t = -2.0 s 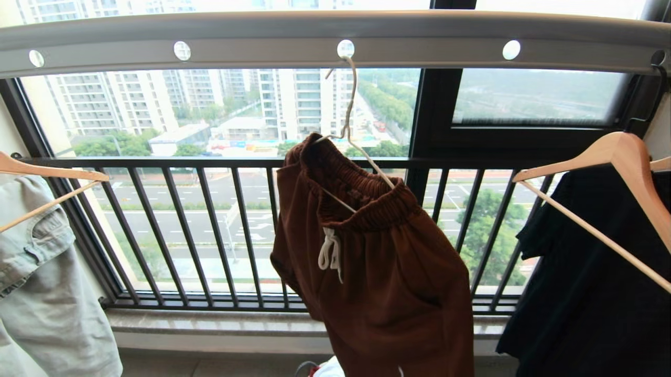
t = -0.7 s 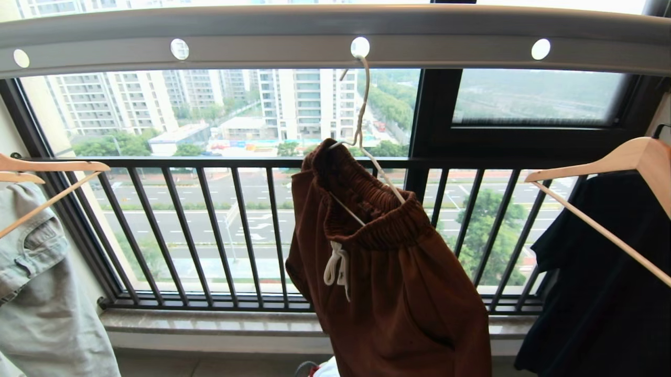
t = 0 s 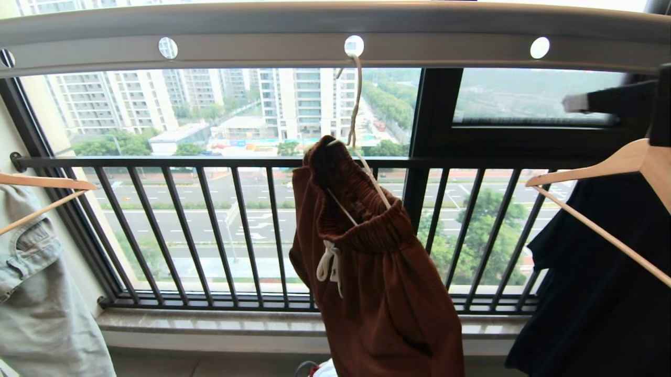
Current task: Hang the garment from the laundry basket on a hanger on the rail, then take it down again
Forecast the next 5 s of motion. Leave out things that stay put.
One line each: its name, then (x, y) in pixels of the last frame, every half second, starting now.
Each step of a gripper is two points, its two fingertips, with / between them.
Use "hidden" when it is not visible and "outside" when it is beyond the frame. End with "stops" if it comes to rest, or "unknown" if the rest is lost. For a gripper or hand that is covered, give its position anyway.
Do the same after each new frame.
brown drawstring shorts: (375, 270) (364, 266) (364, 265) (367, 264) (369, 262) (371, 259) (376, 258) (375, 258) (386, 267) (427, 293) (445, 319)
white wire hanger: (367, 197) (358, 192) (360, 190) (364, 189) (368, 188) (370, 183) (375, 181) (378, 179) (400, 194) (462, 245) (496, 292)
robot's right gripper: (564, 110)/(565, 110) (410, 116)/(443, 106) (320, 123)/(385, 106) (314, 132)/(380, 116) (334, 127)/(384, 116) (357, 123)/(361, 122) (360, 115)/(364, 114) (349, 108)/(354, 107) (359, 104)/(364, 103) (422, 159)/(427, 157) (437, 233)/(440, 230)

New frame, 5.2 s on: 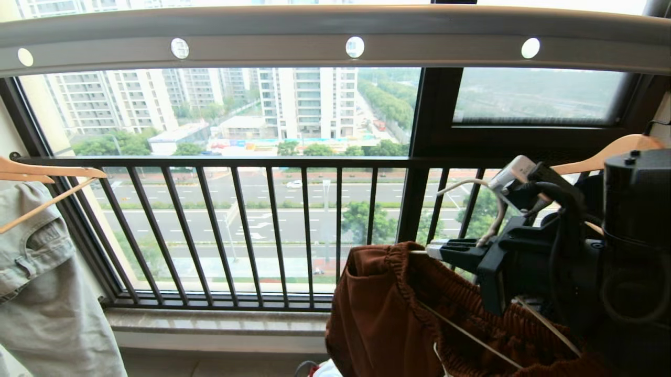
brown drawstring shorts: (438, 330) (416, 319) (400, 313) (394, 311) (394, 308) (394, 306) (396, 301) (393, 302) (390, 303) (392, 302) (393, 297)
white wire hanger: (493, 308) (442, 285) (421, 278) (415, 274) (414, 269) (413, 265) (413, 258) stops
robot's left gripper: outside outside outside outside outside (93, 326)/(95, 328) (285, 257)/(286, 258) (332, 239)/(337, 241) (335, 229)/(363, 239) (322, 226)/(360, 239) (325, 225)/(344, 232)
robot's right gripper: (432, 250)/(434, 247) (387, 236)/(388, 234) (377, 236)/(379, 234) (374, 232)/(376, 231) (377, 227)/(379, 226) (379, 219)/(381, 218) (381, 210)/(383, 209) (375, 214)/(377, 213) (368, 218)/(370, 217) (369, 214)/(371, 213) (373, 209)/(375, 208)

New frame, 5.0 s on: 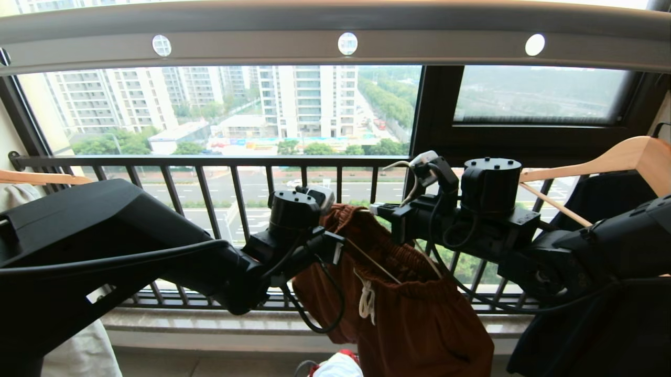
brown drawstring shorts: (393, 297) (378, 292) (377, 291) (378, 295) (379, 297) (386, 301) (391, 309) (385, 312) (381, 323) (361, 333) (333, 332)
white wire hanger: (409, 257) (404, 257) (398, 260) (395, 266) (396, 266) (400, 262) (402, 259) (394, 248) (390, 247) (389, 228) (393, 218)
robot's left gripper: (325, 225)/(344, 232) (313, 202)/(315, 202) (300, 191)/(302, 192) (294, 197)/(295, 197) (289, 196)/(291, 196) (289, 205)/(291, 205) (306, 223)/(308, 223) (318, 230)/(320, 230) (343, 249)/(345, 249) (352, 266)/(354, 267) (347, 266)/(349, 267)
robot's right gripper: (373, 209)/(375, 208) (379, 210)/(381, 209) (376, 216)/(378, 215) (369, 225)/(371, 224) (368, 225)/(370, 224) (370, 219)/(372, 218) (371, 213)/(373, 212) (367, 200)/(369, 199) (365, 201)/(367, 200) (370, 187)/(373, 186) (378, 175)/(380, 174)

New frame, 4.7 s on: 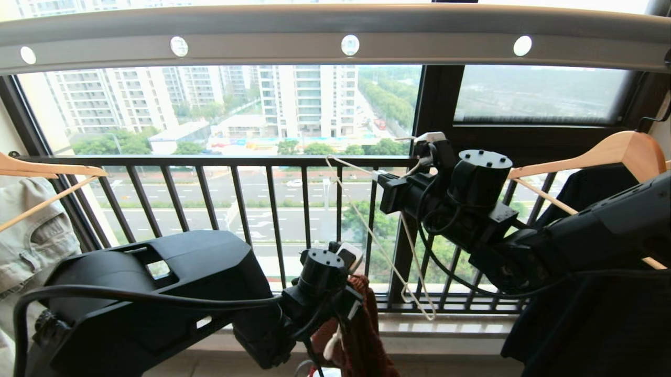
brown drawstring shorts: (352, 337) (337, 329) (342, 328) (335, 331) (330, 333) (334, 337) (331, 347) (335, 369) stops
white wire hanger: (389, 219) (397, 218) (405, 219) (407, 221) (409, 222) (409, 222) (409, 221) (409, 221) (409, 221) (413, 226) (448, 247)
robot's left gripper: (351, 276)/(352, 277) (346, 260)/(348, 262) (335, 258)/(337, 259) (333, 271)/(335, 272) (328, 270)/(339, 276) (319, 268)/(344, 282) (305, 281)/(337, 299) (304, 284)/(342, 298) (312, 288)/(334, 297) (318, 289)/(319, 290) (305, 270)/(307, 271)
robot's right gripper: (375, 176)/(377, 175) (384, 174)/(386, 174) (387, 177)/(389, 176) (389, 179)/(391, 179) (388, 180)/(390, 179) (388, 180)/(391, 179) (388, 179)/(391, 178) (388, 178)/(390, 178) (388, 178)/(390, 177) (389, 180)/(392, 179) (412, 193)/(415, 192)

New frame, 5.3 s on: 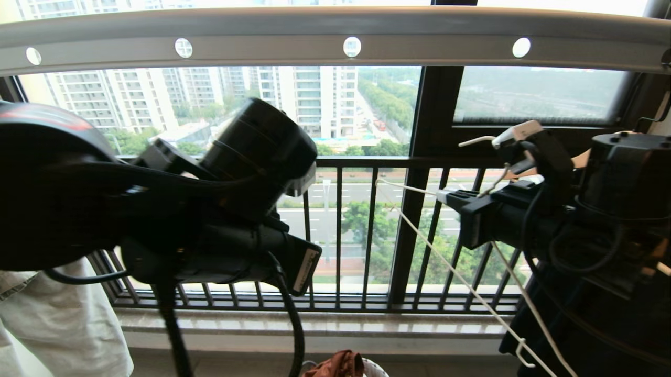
white wire hanger: (480, 262) (531, 257) (482, 211) (414, 189) (391, 189) (385, 176) (381, 181) (378, 192) (375, 200) (374, 196) (385, 201)
robot's left gripper: (298, 254)/(300, 255) (240, 201)/(243, 202) (164, 159)/(167, 160) (118, 147)/(121, 148) (91, 138)/(94, 138) (71, 128)/(73, 129) (44, 116)/(46, 117) (12, 98)/(14, 98) outside (5, 92)/(6, 92) outside
robot's right gripper: (443, 196)/(446, 195) (486, 188)/(490, 186) (426, 137)/(431, 135) (365, 114)/(370, 113) (347, 119)/(351, 118) (350, 110)/(354, 109) (343, 117)/(347, 115) (335, 125)/(349, 119) (330, 124)/(377, 103) (416, 114)/(492, 74) (609, 103)/(637, 86)

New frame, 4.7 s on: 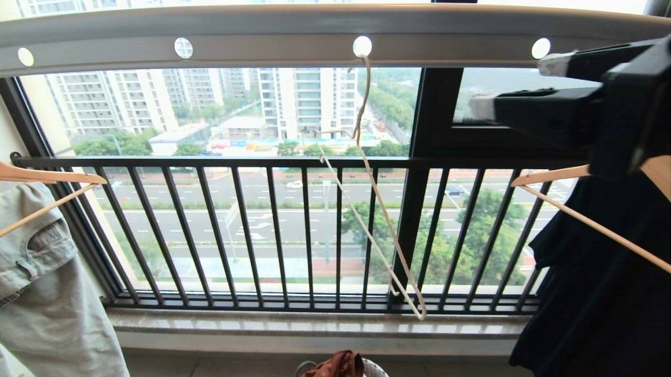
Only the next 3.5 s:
white wire hanger: (373, 195) (388, 203) (355, 194) (362, 196) (363, 197) (378, 203) (376, 198) (373, 195)
robot's right gripper: (474, 109)/(538, 73) (649, 152)/(650, 151) outside outside outside outside outside outside

